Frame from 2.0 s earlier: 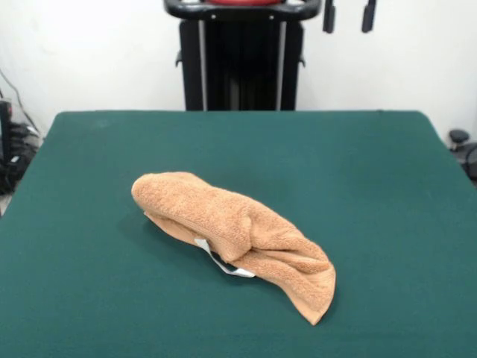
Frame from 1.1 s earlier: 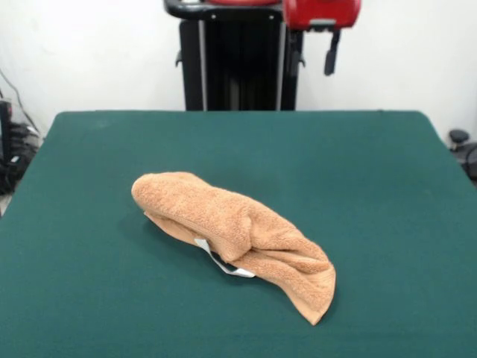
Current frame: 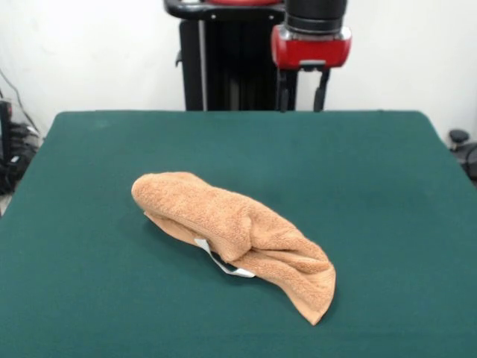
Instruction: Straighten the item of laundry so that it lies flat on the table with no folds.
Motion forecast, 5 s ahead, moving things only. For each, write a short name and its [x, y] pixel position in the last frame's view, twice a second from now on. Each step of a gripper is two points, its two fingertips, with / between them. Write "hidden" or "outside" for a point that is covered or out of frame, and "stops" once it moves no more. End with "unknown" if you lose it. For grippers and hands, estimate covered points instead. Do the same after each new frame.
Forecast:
gripper: [316, 112]/[290, 112] [309, 119]/[282, 121] [322, 124]/[296, 128] [340, 127]/[314, 132] [349, 129]/[324, 136] [352, 137]/[328, 145] [348, 144]/[325, 153] [350, 145]/[326, 154] [355, 152]/[330, 161] [350, 159]/[324, 168] [327, 179]/[298, 187]

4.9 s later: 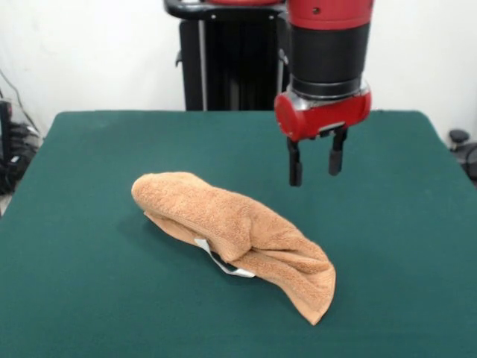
gripper: [335, 175]/[307, 183] [309, 187]/[280, 195] [297, 187]/[267, 195] [302, 188]/[272, 197] [321, 175]/[295, 187] [336, 173]/[319, 189] [347, 184]/[331, 203] [345, 192]/[329, 210] [348, 202]/[330, 221] [352, 219]/[333, 240] [349, 236]/[330, 260]

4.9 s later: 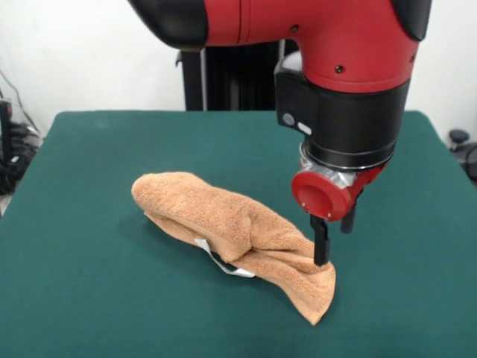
gripper: [350, 235]/[331, 258] [336, 248]/[315, 273] [332, 253]/[310, 279] [336, 256]/[313, 282] [338, 257]/[315, 283] [339, 256]/[316, 282] [338, 250]/[316, 275] [326, 248]/[303, 273] [317, 249]/[293, 274] [319, 259]/[296, 284] [320, 284]/[299, 309]

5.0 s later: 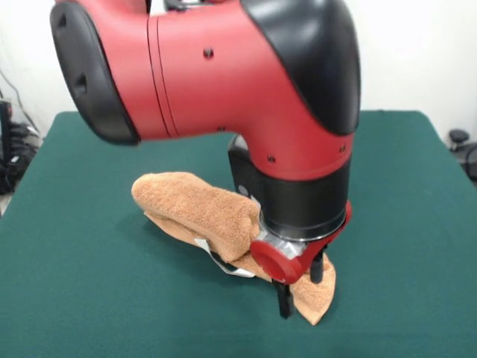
gripper: [321, 284]/[299, 309] [314, 292]/[293, 317] [309, 279]/[289, 303] [311, 265]/[292, 289] [311, 271]/[292, 295] [309, 280]/[291, 303] [300, 282]/[282, 304] [293, 282]/[276, 304] [293, 279]/[277, 300] [291, 274]/[276, 295] [289, 273]/[274, 294]

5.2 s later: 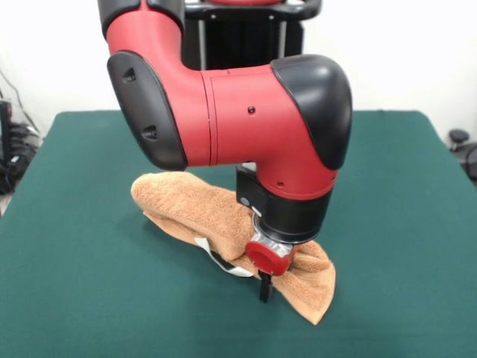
orange towel: [236, 234] [236, 234] [235, 233] [235, 232] [234, 226] [232, 210] [242, 197] [238, 188] [231, 186] [228, 184] [227, 181]
gripper: [289, 273]/[274, 294] [286, 277]/[278, 288] [283, 280]/[283, 280] [284, 279]/[283, 279] [283, 271]/[283, 271] [286, 242]/[286, 242] [263, 216]/[263, 216] [235, 202]/[235, 203] [217, 197]/[217, 197] [216, 179]/[215, 179] [207, 178]/[207, 178]

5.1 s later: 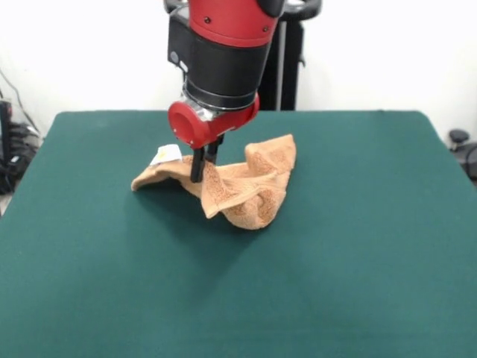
orange towel: [227, 181] [222, 184] [214, 188] [208, 191] [209, 192] [210, 194] [205, 198] [194, 204] [186, 210] stops
gripper: [207, 178]/[206, 178] [188, 182]/[188, 182] [151, 191]/[151, 191] [142, 199]/[142, 199] [145, 200]/[145, 200] [158, 198]/[158, 198] [171, 192]/[144, 202] [163, 189]/[136, 199] [166, 185]/[139, 194] [182, 183]/[156, 192] [198, 177]/[172, 186]

